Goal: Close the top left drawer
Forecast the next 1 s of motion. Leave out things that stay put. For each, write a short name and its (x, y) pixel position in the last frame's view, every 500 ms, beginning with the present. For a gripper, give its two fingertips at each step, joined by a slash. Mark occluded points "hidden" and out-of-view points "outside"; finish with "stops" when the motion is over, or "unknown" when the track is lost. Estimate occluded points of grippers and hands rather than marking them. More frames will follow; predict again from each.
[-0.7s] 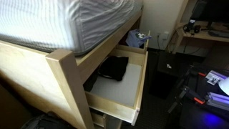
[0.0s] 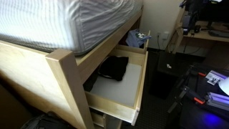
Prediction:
gripper: (191, 29)/(185, 34) (190, 33)/(183, 38) (174, 48)/(164, 51)

